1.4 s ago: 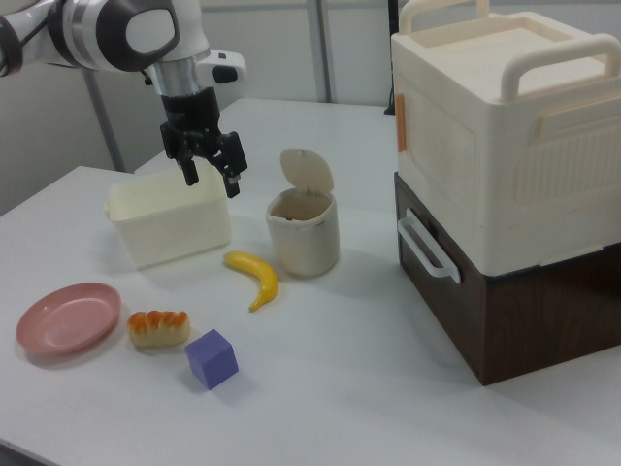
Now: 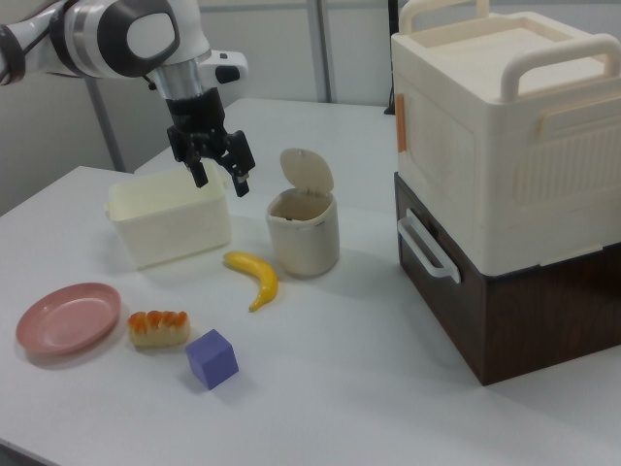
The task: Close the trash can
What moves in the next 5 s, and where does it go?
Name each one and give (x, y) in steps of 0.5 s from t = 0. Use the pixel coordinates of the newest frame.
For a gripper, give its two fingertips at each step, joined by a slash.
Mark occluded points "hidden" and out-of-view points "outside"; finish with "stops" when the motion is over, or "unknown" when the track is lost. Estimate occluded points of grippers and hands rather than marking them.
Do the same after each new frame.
beige trash can: (304, 217) (304, 217) (304, 217) (304, 217) (304, 217) (304, 217) (304, 219) (304, 221) (304, 230) stops
gripper: (243, 193)/(206, 185) (242, 192)/(205, 184) (251, 168)/(230, 160) (276, 143)/(276, 143) (291, 115)/(291, 114) (296, 121)/(296, 121) (303, 140)/(303, 140) (305, 160)/(305, 160) (294, 185)/(294, 185) (294, 199)/(294, 199) (294, 214)/(294, 213)

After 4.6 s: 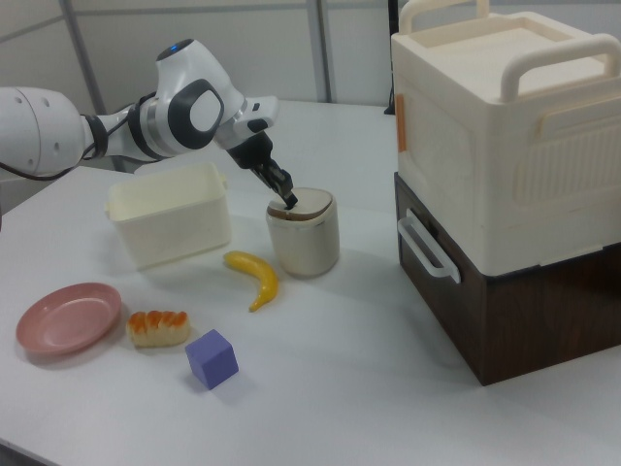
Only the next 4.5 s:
gripper: (294, 203)/(294, 203) (294, 214)/(294, 214) (295, 203)/(295, 203) (277, 185)/(277, 185) (242, 195)/(235, 193) (241, 196)/(210, 189) (239, 186)/(203, 177) (232, 180)/(196, 167) (231, 187)/(195, 174) (228, 189)/(192, 176)

